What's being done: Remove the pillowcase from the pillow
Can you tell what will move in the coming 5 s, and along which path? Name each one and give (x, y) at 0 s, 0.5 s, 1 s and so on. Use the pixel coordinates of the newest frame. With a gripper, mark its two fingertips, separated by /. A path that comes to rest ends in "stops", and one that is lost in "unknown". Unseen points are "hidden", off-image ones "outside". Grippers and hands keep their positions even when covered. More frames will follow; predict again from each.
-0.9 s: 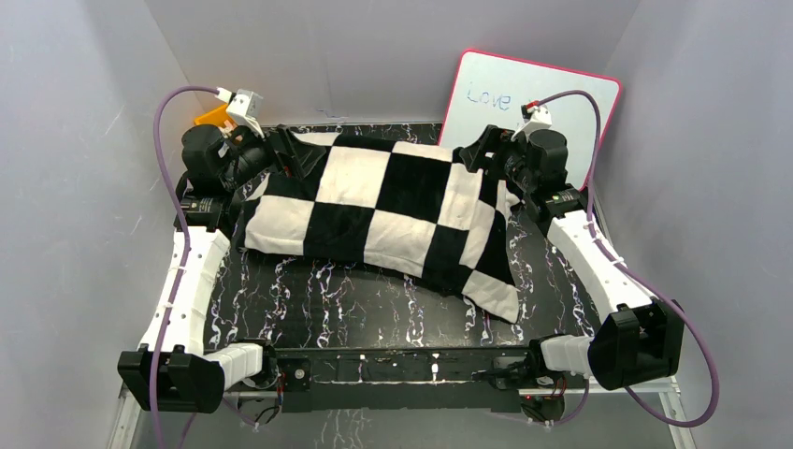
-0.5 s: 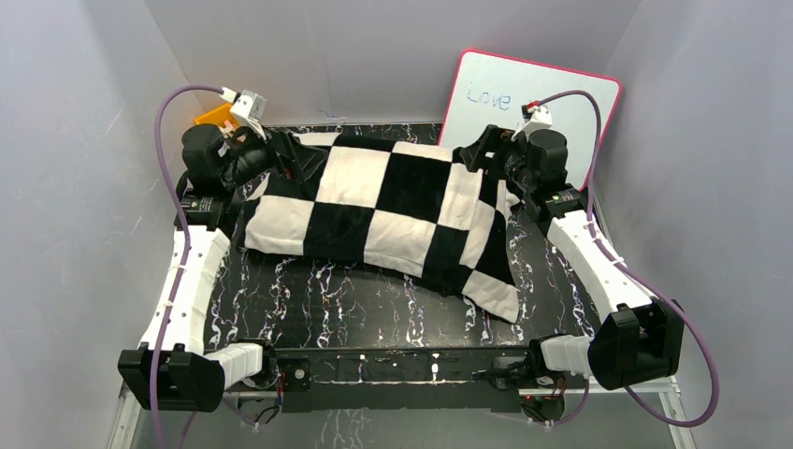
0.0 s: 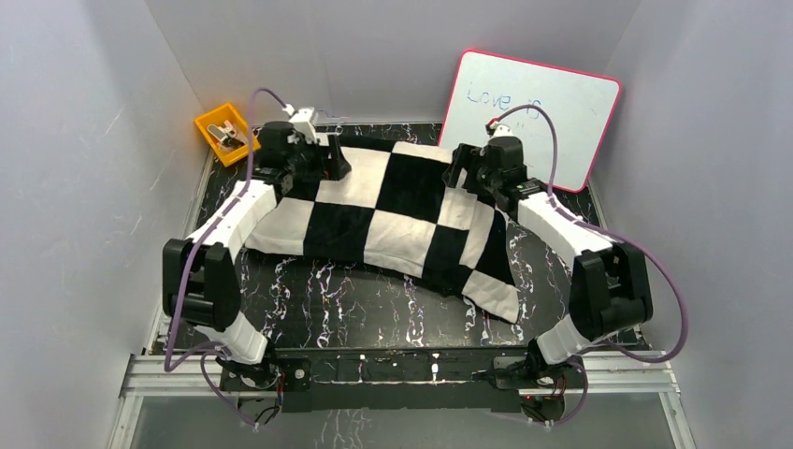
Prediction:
black-and-white checkered pillow in pillowcase: (389, 215) (390, 212) (376, 217) (360, 220) (346, 210) (346, 210) (346, 210) (346, 210) (345, 210) (337, 209) (331, 208)
robot's left gripper: (319, 167)/(350, 167) (335, 154)/(336, 154) (323, 109)/(325, 109) (357, 134)/(379, 148) (409, 185)/(427, 204) (395, 180)/(413, 194) (409, 191)/(427, 212) (382, 186)/(408, 206) (363, 182)/(386, 197) (337, 173)/(339, 174) (346, 176)/(348, 177)
robot's right gripper: (443, 176)/(470, 182) (451, 171)/(451, 171) (412, 189)/(412, 189) (440, 181)/(472, 178) (438, 230)/(465, 230) (436, 231)/(463, 230) (436, 231)/(464, 229) (436, 231)/(464, 228) (435, 231)/(462, 229) (418, 243)/(444, 236) (364, 199)/(394, 189)

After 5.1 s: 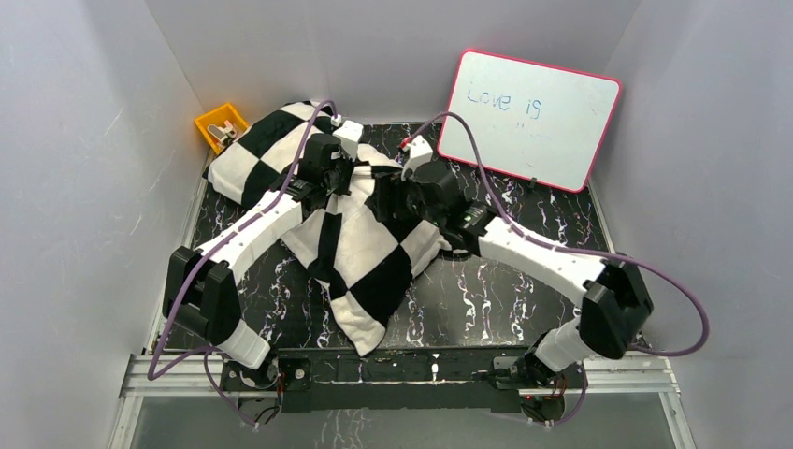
black-and-white checkered pillow in pillowcase: (331, 208) (332, 208) (333, 207) (336, 207) (337, 207) (337, 208) (338, 208) (338, 207) (335, 205) (333, 198) (339, 180)
robot's left gripper: (346, 176)/(348, 177) (345, 179)/(347, 180) (345, 182)/(347, 182) (371, 175)/(383, 180) (420, 238)/(428, 247) (378, 229)/(412, 224) (376, 239)/(411, 228) (394, 229)/(397, 228) (379, 199)/(382, 197) (378, 169)/(382, 168) (381, 147)/(384, 145)
robot's right gripper: (367, 201)/(397, 191) (375, 206)/(375, 206) (428, 255)/(428, 255) (423, 269)/(423, 269) (429, 266)/(429, 266) (434, 267)/(434, 267) (438, 268)/(438, 268) (442, 267)/(442, 267) (421, 254)/(421, 254) (381, 255)/(394, 247) (381, 241)/(412, 224)

